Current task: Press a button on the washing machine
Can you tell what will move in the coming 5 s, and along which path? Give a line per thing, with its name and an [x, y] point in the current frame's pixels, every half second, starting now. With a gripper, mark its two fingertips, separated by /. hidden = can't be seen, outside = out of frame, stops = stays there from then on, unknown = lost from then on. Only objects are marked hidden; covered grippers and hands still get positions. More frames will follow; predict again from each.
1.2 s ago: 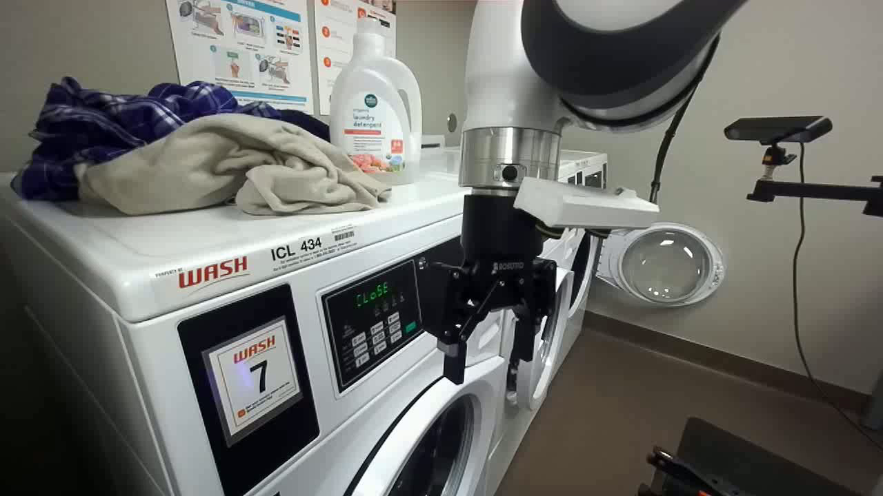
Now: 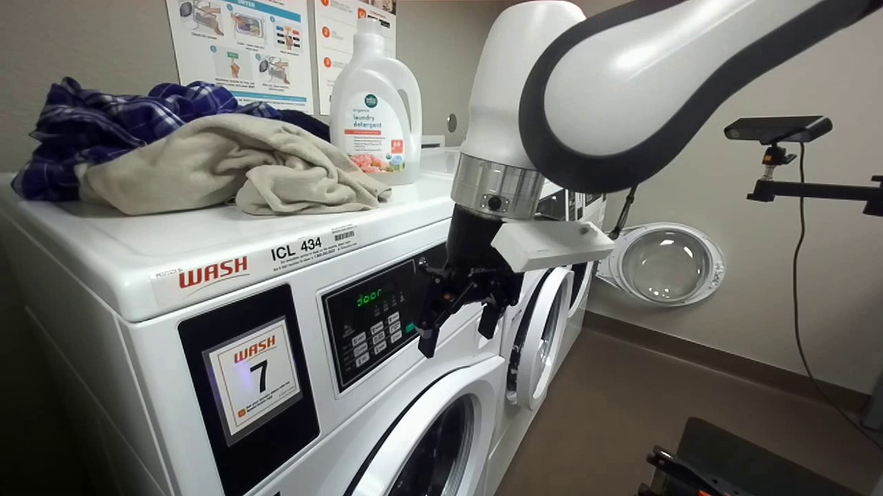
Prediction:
gripper: [481, 333]/[427, 350] [471, 333]/[421, 350] [447, 350]/[419, 362] [420, 355]/[419, 355] [405, 360]/[405, 361] [400, 357]/[400, 357] [398, 351]/[398, 351] [389, 358]/[389, 358] [369, 352]/[369, 352] [354, 361]/[354, 362] [355, 361]/[354, 362]

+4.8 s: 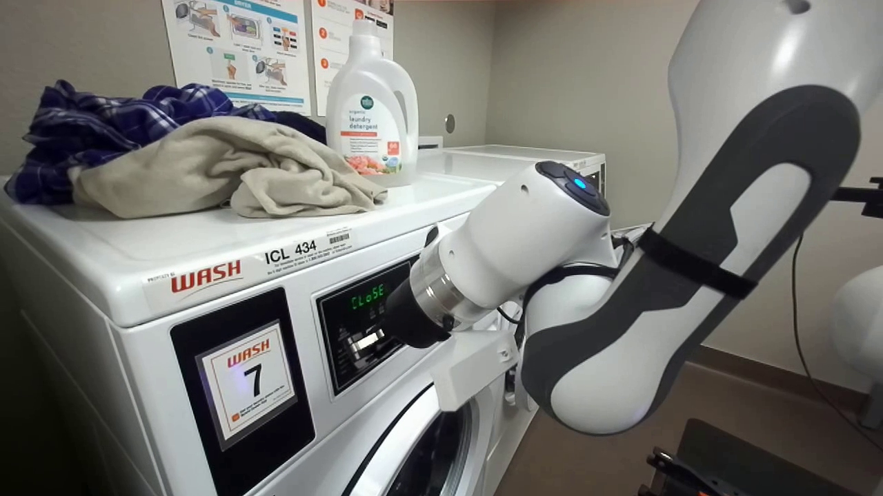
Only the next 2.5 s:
gripper: [354, 362]/[354, 362] [355, 361]/[354, 361] [356, 361]/[355, 361] [358, 359]/[357, 359] [348, 348]/[348, 348] [341, 321]/[341, 321]

